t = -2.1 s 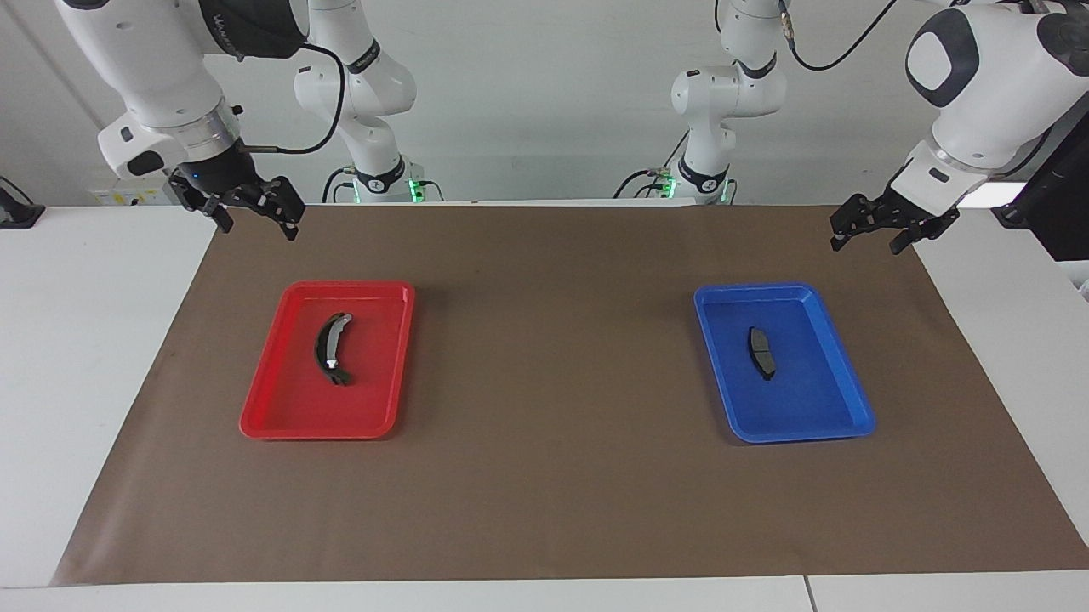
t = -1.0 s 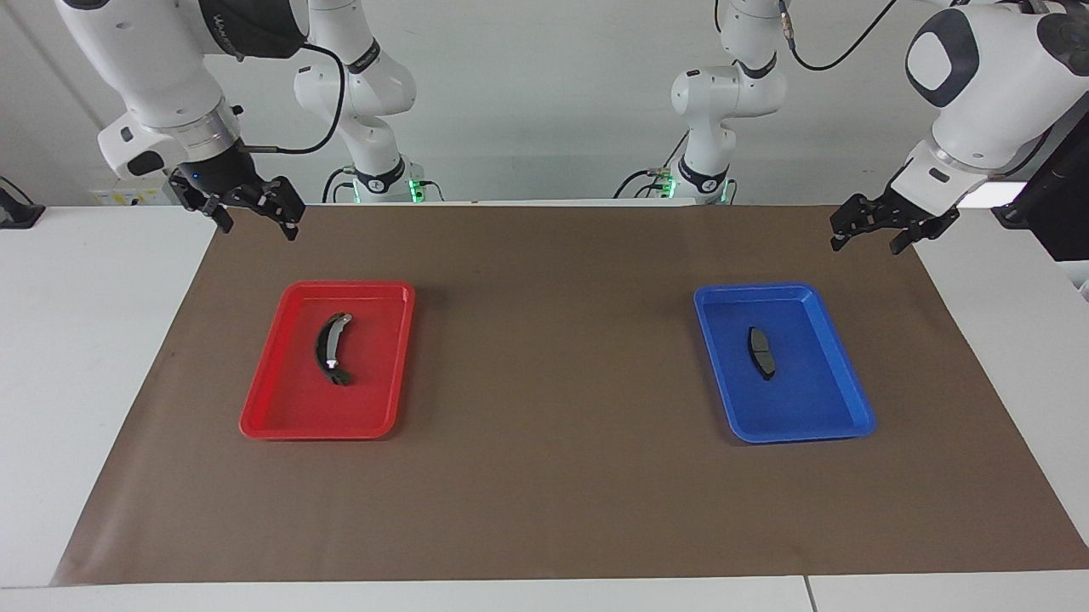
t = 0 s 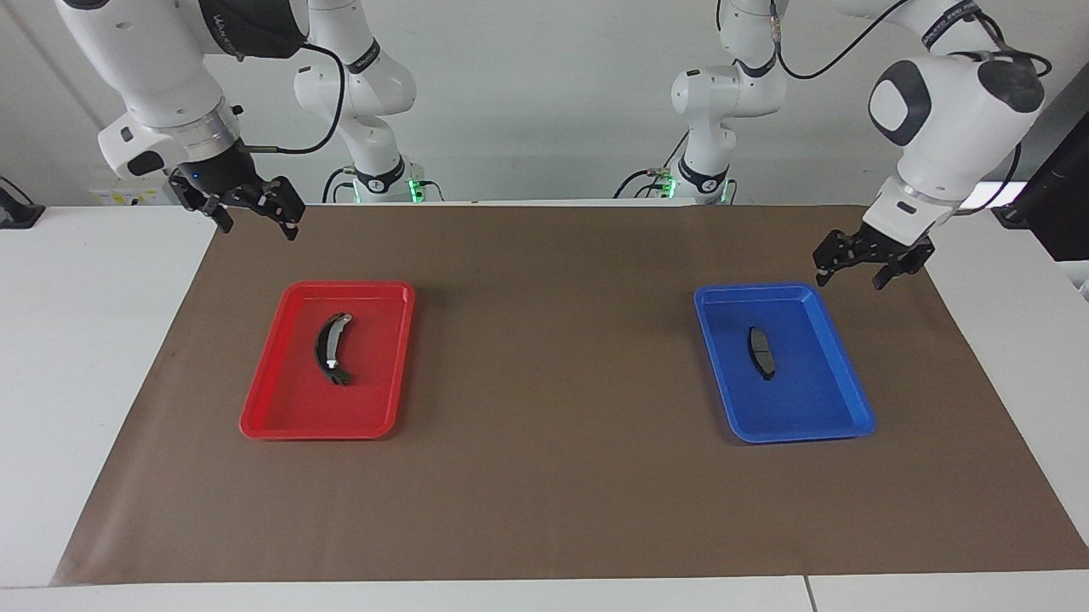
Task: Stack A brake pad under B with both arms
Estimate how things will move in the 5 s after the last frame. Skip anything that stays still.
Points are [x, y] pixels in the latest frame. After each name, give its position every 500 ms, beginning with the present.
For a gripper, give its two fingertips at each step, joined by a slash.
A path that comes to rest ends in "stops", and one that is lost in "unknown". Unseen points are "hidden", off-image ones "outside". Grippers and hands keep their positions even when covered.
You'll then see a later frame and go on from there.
small flat brake pad: [761, 352] [761, 352] [761, 352] [760, 349] [699, 346] [597, 346] [563, 348] stops
curved brake shoe: [332, 348] [332, 348] [332, 348] [332, 348] [332, 348] [332, 348] [332, 348] [332, 348] [337, 344] [363, 335] [464, 327]
robot's left gripper: [826, 280]/[880, 283] [765, 333]/[811, 337] [744, 346]/[784, 348] [757, 355]/[776, 355] [688, 340]/[708, 339] [577, 346]/[596, 346] [544, 342]/[580, 344] [617, 344]/[661, 343] [763, 315]/[813, 317] [847, 261]/[904, 265] [846, 251]/[902, 256]
robot's right gripper: [229, 227]/[290, 234] [229, 227]/[290, 234] [229, 227]/[290, 234] [229, 227]/[290, 234] [243, 256]/[301, 262] [279, 319]/[332, 318] [297, 347]/[345, 343] [301, 351]/[345, 347] [316, 352]/[337, 350] [349, 334]/[371, 334] [448, 325]/[470, 326]

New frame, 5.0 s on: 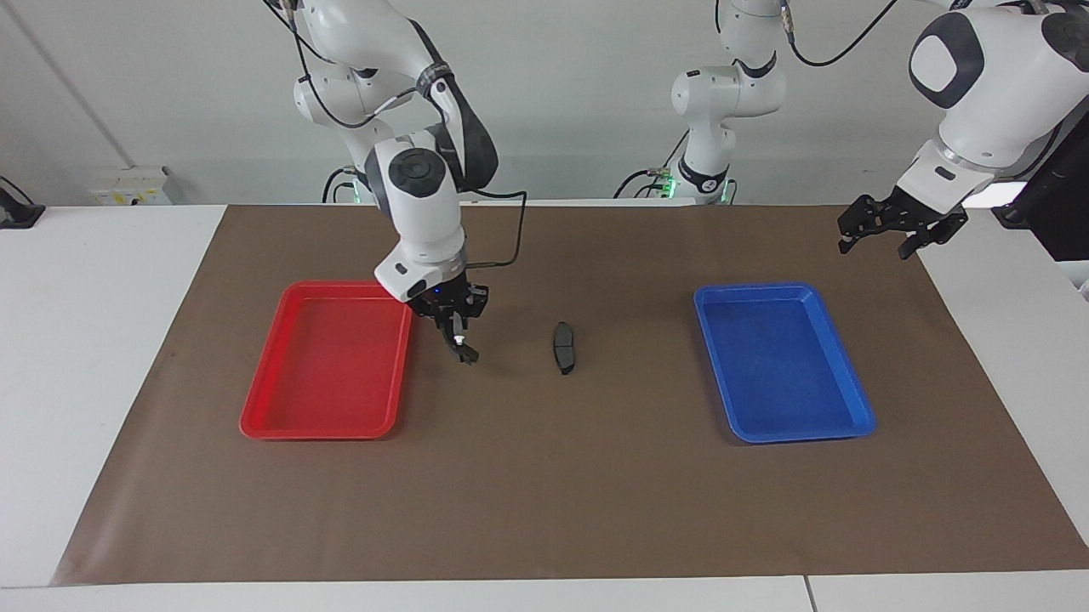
curved brake shoe: [458, 326] [540, 340] [557, 343] stops
robot's right gripper: [441, 325]/[463, 326] [526, 339]/[547, 340] [539, 343]/[560, 344] [541, 342]/[561, 342] [539, 340]/[563, 340] [521, 338]/[567, 339] [386, 331]/[440, 338] [282, 277]/[338, 286] [221, 229]/[277, 240] stops

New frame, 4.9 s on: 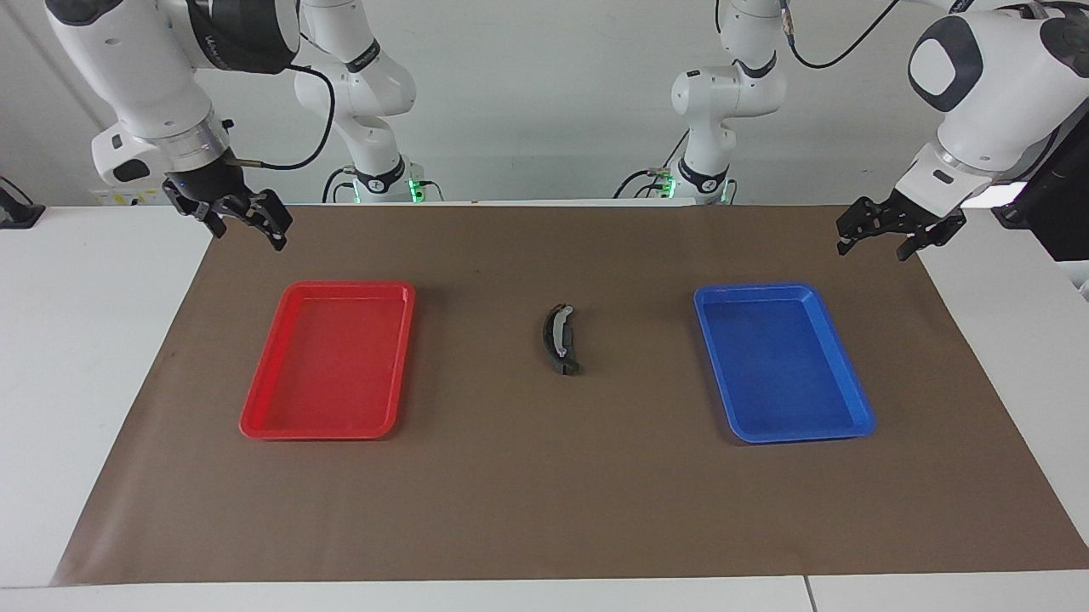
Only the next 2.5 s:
robot's right gripper: [222, 232]/[278, 245] [227, 219]/[286, 228] [243, 223]/[304, 231] stops

